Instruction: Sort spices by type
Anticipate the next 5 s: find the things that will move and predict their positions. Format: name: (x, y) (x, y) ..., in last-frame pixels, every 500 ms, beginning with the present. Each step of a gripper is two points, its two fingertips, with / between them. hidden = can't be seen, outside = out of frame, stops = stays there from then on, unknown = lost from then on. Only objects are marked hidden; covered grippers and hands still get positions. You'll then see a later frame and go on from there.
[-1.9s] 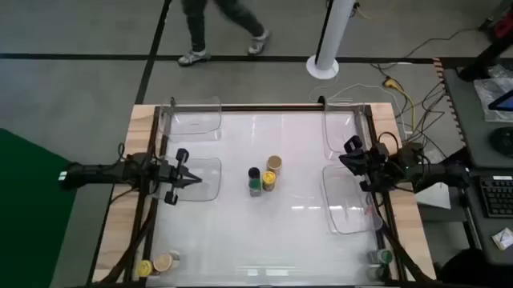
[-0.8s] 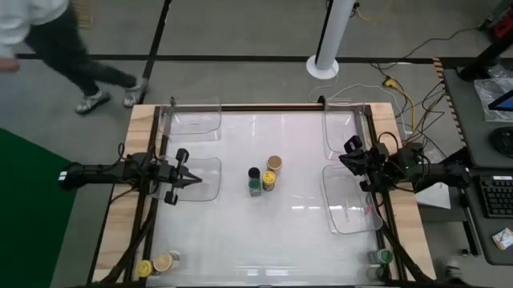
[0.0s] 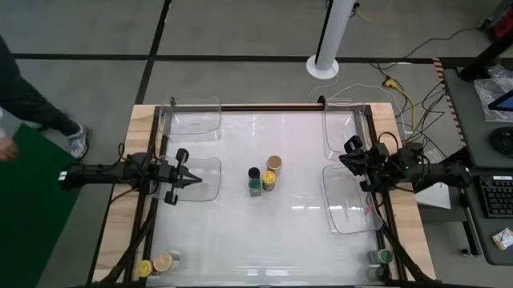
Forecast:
robot's right gripper: (334, 160)/(334, 160) (335, 160)/(334, 159) (331, 160)/(331, 159) (293, 179)/(293, 178) (285, 183)/(284, 177) (270, 177)/(269, 162) (275, 173)/(270, 154) (276, 176)/(269, 158) (277, 169)/(272, 153) (275, 173)/(270, 159) (275, 165)/(272, 152)

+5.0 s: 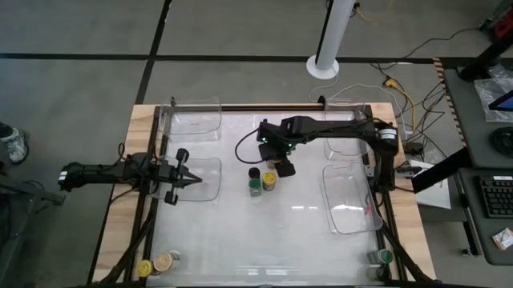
tan-lidded spice jar: (274, 162) (304, 162) (328, 177) hidden hidden hidden hidden (335, 180) stops
robot's right gripper: (275, 165)/(272, 152) (306, 165)/(307, 150) (330, 180)/(336, 166) (335, 187)/(346, 178) (336, 186)/(348, 180) (331, 183)/(343, 178) (332, 179)/(346, 180) (330, 178)/(344, 180) (326, 179)/(340, 181) (326, 181)/(342, 181) (327, 179)/(345, 180)

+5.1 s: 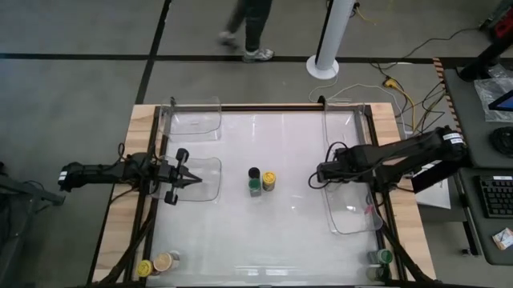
clear plastic bin: (187, 179) (187, 179) (187, 179) (187, 179) (185, 182) (181, 187) (179, 188) (181, 189) (185, 192) (182, 189) (209, 199)
robot's left gripper: (202, 181)/(202, 181) (202, 181)/(202, 181) (202, 181)/(202, 181) (191, 173)/(191, 173) (180, 173)/(180, 173) (200, 183)/(200, 183) (198, 164)/(198, 164) (160, 142)/(160, 142) (190, 170)/(190, 170) (207, 196)/(207, 196) (215, 197)/(215, 197)
robot's right gripper: (329, 178)/(348, 178) (320, 159)/(338, 156) (280, 162)/(289, 146) (278, 187)/(283, 167) (279, 208)/(281, 188) (283, 236)/(283, 214) (272, 237)/(274, 215) (270, 240)/(272, 218) (267, 238)/(270, 217) (264, 231)/(268, 211) (262, 231)/(266, 210)

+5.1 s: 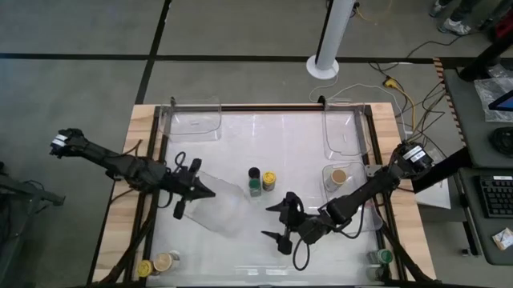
clear plastic bin: (215, 202) (226, 210) (228, 214) (210, 206) (205, 200) (204, 192) stops
robot's left gripper: (216, 196)/(216, 196) (217, 205)/(217, 205) (224, 214)/(224, 214) (225, 212)/(225, 212) (225, 185)/(225, 185) (220, 177)/(220, 177) (206, 193)/(206, 193) (185, 178)/(185, 178) (202, 190)/(202, 190) (190, 245)/(192, 249) (175, 256)/(184, 269)
robot's right gripper: (261, 231)/(265, 211) (272, 237)/(276, 216) (264, 236)/(270, 218) (243, 209)/(251, 191) (249, 228)/(255, 208) (262, 228)/(268, 209) (263, 229)/(269, 209) (263, 229)/(269, 210) (264, 231)/(269, 211) (270, 240)/(272, 219) (270, 240)/(270, 220)

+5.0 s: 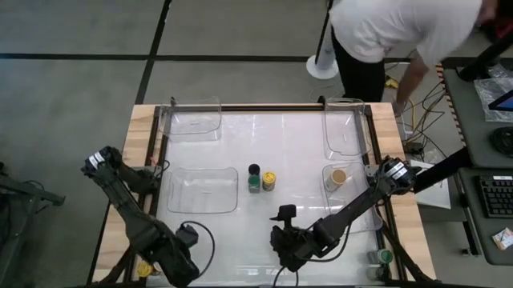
robot's left gripper: (175, 256)/(184, 269) (155, 255)/(166, 271) (157, 252)/(167, 268) (159, 254)/(168, 271) (161, 255)/(170, 272) (162, 257)/(168, 273) (200, 245)/(205, 262) (242, 222)/(243, 239) (257, 214)/(256, 230) (256, 209)/(254, 226) (260, 211)/(259, 230)
robot's right gripper: (270, 240)/(270, 220) (269, 241)/(269, 221) (268, 242)/(269, 221) (268, 242)/(269, 221) (268, 242)/(269, 222) (268, 242)/(269, 221) (269, 245)/(268, 224) (297, 236)/(298, 213) (312, 248)/(314, 225) (315, 251)/(316, 229) (303, 252)/(305, 230)

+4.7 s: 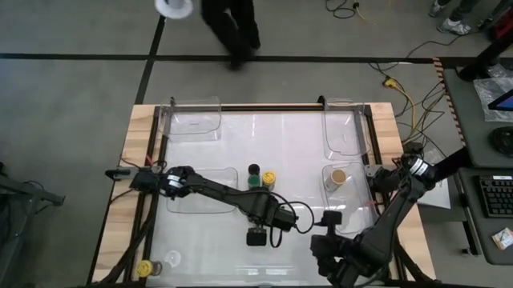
tan-lidded spice jar: hidden hidden (255, 222) (255, 222) (255, 222) hidden hidden (290, 212) (325, 205) (343, 195) (344, 193)
robot's left gripper: (259, 209)/(257, 228) (260, 209)/(259, 229) (226, 200)/(234, 220) (231, 212)/(241, 231) (241, 229)/(246, 251) (239, 227)/(243, 249) (236, 223)/(242, 243) (234, 220)/(240, 240) (236, 219)/(242, 238) (237, 217)/(243, 236) (238, 216)/(244, 234)
robot's right gripper: (312, 248)/(314, 226) (290, 252)/(292, 230) (263, 236)/(265, 214) (250, 236)/(251, 215) (248, 233)/(249, 212) (250, 229)/(252, 209) (250, 224)/(252, 210) (272, 224)/(275, 208) (330, 204)/(340, 191) (340, 198)/(351, 187) (338, 198)/(351, 192)

